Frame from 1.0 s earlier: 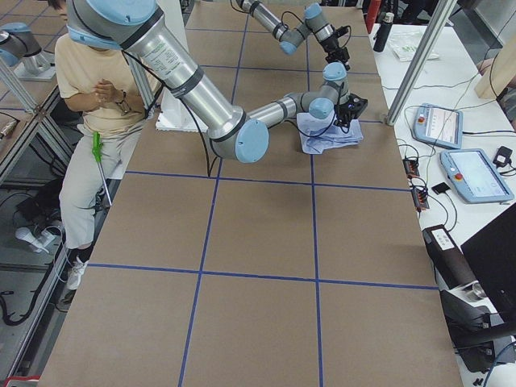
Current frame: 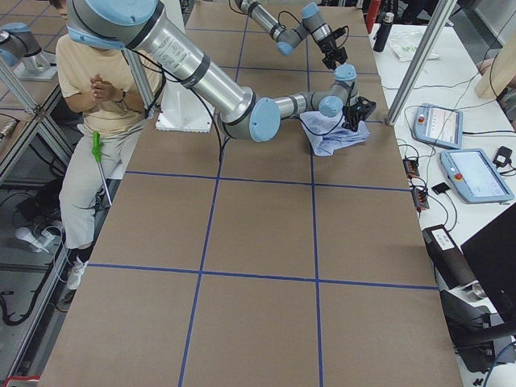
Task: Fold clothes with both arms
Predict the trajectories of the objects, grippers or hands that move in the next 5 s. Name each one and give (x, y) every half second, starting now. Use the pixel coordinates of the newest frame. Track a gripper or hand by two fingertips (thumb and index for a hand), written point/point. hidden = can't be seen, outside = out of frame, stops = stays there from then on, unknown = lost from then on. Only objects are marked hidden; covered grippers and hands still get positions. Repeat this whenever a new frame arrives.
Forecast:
hand on the left: (97, 76)/(102, 81) (101, 77)/(107, 81) (99, 79)/(107, 83) (97, 80)/(106, 84) (90, 82)/(100, 87) (85, 84)/(95, 89) outside outside outside (98, 79)/(104, 84) (95, 78)/(101, 83)
robot's left gripper: (339, 75)/(346, 71) (339, 74)/(346, 71) (338, 74)/(345, 71) (337, 75)/(344, 71) (329, 71)/(335, 68) (314, 56)/(316, 55) (312, 28)/(310, 30) (311, 9)/(308, 14) (308, 2)/(304, 7) outside/(305, 2) outside/(304, 2)
robot's right gripper: (355, 132)/(355, 132) (356, 135)/(356, 135) (362, 130)/(356, 138) (359, 119)/(348, 133) (343, 125)/(331, 140) (340, 145)/(328, 163) (321, 186)/(316, 208) (297, 219)/(296, 244) (275, 233)/(275, 259) (279, 231)/(280, 257) (283, 228)/(285, 254)

